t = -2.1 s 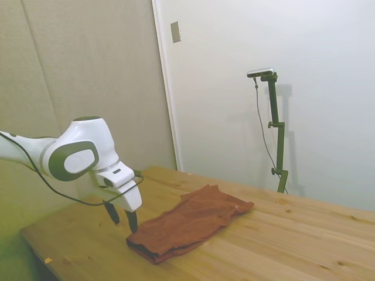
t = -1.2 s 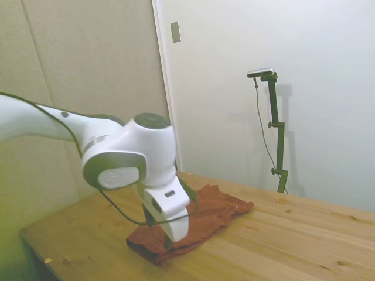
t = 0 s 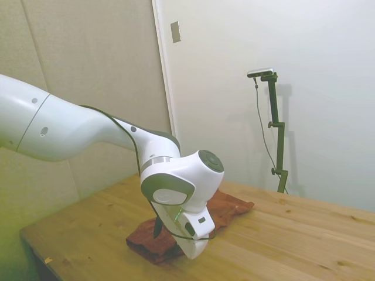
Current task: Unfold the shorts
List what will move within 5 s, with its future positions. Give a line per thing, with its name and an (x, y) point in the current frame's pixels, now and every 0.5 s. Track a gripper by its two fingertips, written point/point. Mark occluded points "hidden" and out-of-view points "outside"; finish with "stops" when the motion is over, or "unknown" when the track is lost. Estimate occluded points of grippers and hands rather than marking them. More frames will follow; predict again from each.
rust-brown shorts: (188, 224) (188, 224) (186, 224) (183, 222) (179, 220) stops
gripper: (169, 257)/(156, 237) (166, 253)/(159, 242) (152, 228)/(152, 228) (142, 204)/(142, 204) (137, 195)/(137, 195) (135, 193)/(135, 193) (140, 192)/(135, 190) (159, 188)/(149, 182) (203, 202)/(192, 190) (230, 216)/(224, 202) (231, 219)/(224, 208)

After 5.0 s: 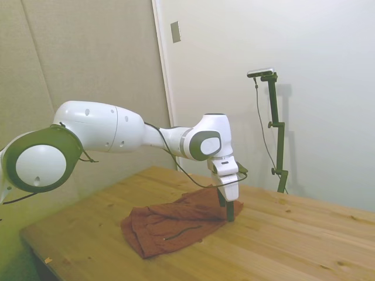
gripper: (231, 219)/(224, 208) (235, 223)/(228, 212) (234, 228)/(227, 217) (234, 228)/(227, 217) (232, 226)/(227, 219) (229, 224)/(228, 221) (228, 220)/(228, 220) (218, 196)/(218, 196) (194, 171)/(194, 171) (182, 167)/(182, 167) (175, 168)/(175, 168)

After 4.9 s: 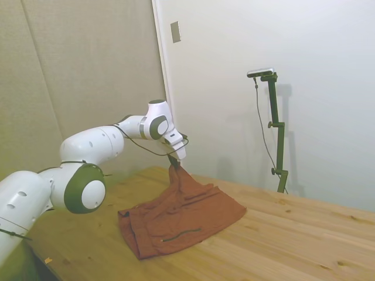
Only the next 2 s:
gripper: (176, 167)/(176, 167) (174, 170)/(173, 170) (178, 168)/(174, 166) (182, 167)/(174, 163) (184, 167)/(175, 162)

